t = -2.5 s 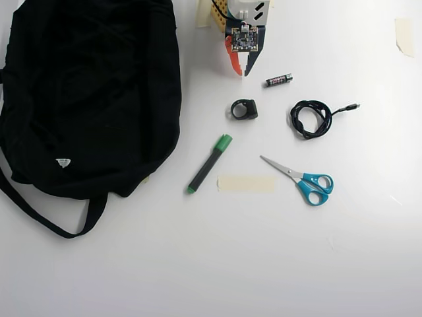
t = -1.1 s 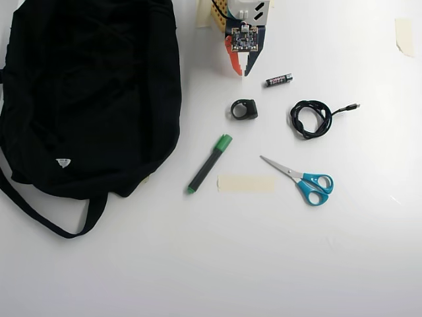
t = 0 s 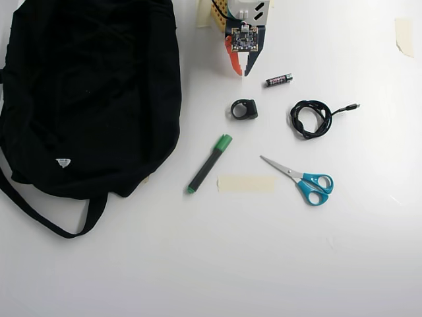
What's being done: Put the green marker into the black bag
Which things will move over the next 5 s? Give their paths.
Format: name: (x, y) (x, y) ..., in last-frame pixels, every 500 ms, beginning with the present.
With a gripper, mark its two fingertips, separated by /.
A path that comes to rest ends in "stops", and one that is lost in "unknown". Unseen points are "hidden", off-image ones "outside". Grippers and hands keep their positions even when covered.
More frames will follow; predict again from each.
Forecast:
gripper: (245, 76)/(245, 76) (245, 76)/(245, 76) (247, 82)/(247, 82) (253, 87)/(253, 87) (249, 112)/(249, 112) (246, 127)/(246, 127) (246, 141)/(246, 140) (239, 156)/(239, 156) (241, 165)/(241, 165) (246, 172)/(246, 172) (248, 172)/(248, 172)

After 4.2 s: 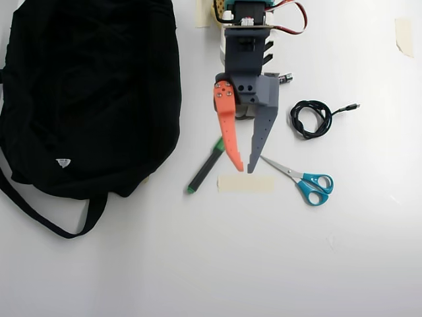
gripper: (242, 169)/(242, 169) (248, 172)/(248, 172) (247, 174)/(247, 174) (243, 172)/(243, 172) (241, 157)/(241, 157) (241, 145)/(241, 145) (241, 142)/(241, 142) (241, 137)/(241, 137) (241, 137)/(241, 137) (236, 136)/(236, 136) (224, 135)/(224, 135)

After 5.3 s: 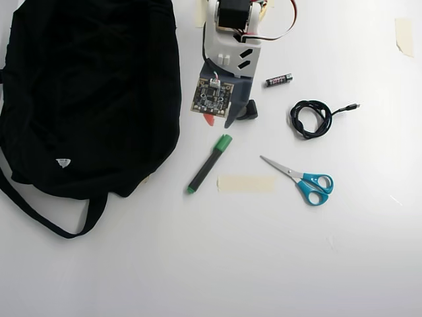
gripper: (222, 136)/(217, 137) (218, 139)/(211, 142) (207, 144)/(195, 148) (206, 153)/(193, 157) (208, 151)/(196, 155) (207, 156)/(196, 160) (213, 153)/(201, 157) (214, 152)/(203, 157) (212, 161)/(200, 165) (219, 161)/(206, 167) (229, 161)/(217, 168)

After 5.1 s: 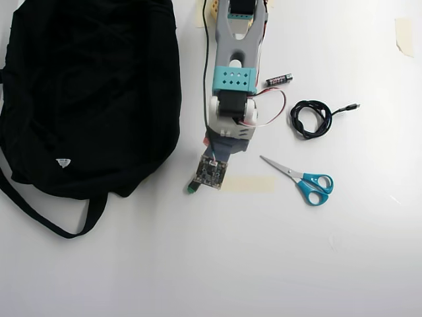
gripper: (229, 160)/(217, 167) (229, 160)/(216, 167) (224, 167)/(210, 174) (216, 167)/(202, 173) (217, 168)/(202, 175) (222, 169)/(208, 176) (222, 172)/(208, 179) (222, 172)/(208, 179) (222, 172)/(212, 177) (220, 172)/(213, 176) (220, 172)/(216, 174)

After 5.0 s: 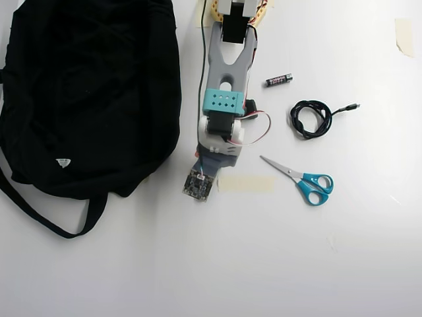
green marker: (211, 167) (211, 167) (210, 167) (210, 167) (210, 168) (212, 169) (218, 168) (222, 159) (227, 149) (233, 140) (237, 134)
gripper: (220, 172)/(216, 174) (220, 172)/(217, 174) (219, 172)/(216, 174) (219, 172)/(215, 174) (218, 172)/(214, 174) (217, 174)/(213, 176) (225, 174)/(221, 176) (231, 166)/(227, 168) (236, 155)/(232, 157) (241, 145)/(237, 148) (244, 138)/(241, 140)

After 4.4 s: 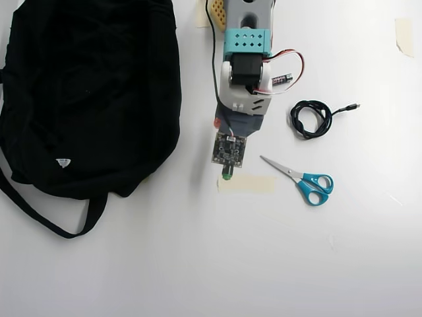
green marker: (232, 141) (236, 135) (240, 130) (243, 125) (239, 122) (205, 112) (165, 95) (118, 68) (103, 56) (105, 61) hidden
gripper: (239, 148)/(235, 150) (244, 138)/(241, 140) (248, 134)/(245, 137) (248, 132)/(244, 135) (248, 129)/(244, 132) (210, 122)/(205, 123) (170, 107)/(166, 107) (104, 67)/(99, 65) (96, 61)/(92, 59) (97, 64)/(75, 50) (170, 123)/(169, 123)

